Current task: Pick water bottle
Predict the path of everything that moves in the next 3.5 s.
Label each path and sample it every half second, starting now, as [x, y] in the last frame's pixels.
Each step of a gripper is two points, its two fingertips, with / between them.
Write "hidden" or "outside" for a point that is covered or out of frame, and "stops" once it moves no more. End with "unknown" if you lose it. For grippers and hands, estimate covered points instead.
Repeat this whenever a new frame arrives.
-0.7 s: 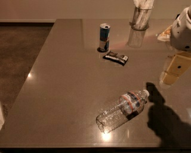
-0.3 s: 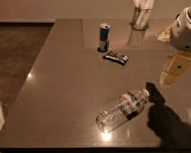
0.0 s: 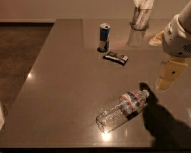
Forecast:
clear plastic water bottle: [122, 111] [122, 111] [122, 111] [122, 110] [122, 107] [122, 105] [122, 93] [122, 82]
robot gripper: [149, 43]/[160, 92] [135, 51]/[155, 100] [125, 62]/[150, 110] [120, 72]/[146, 116] [121, 79]/[141, 113] [123, 87]/[135, 110] [125, 80]/[135, 99] [127, 70]/[136, 90]

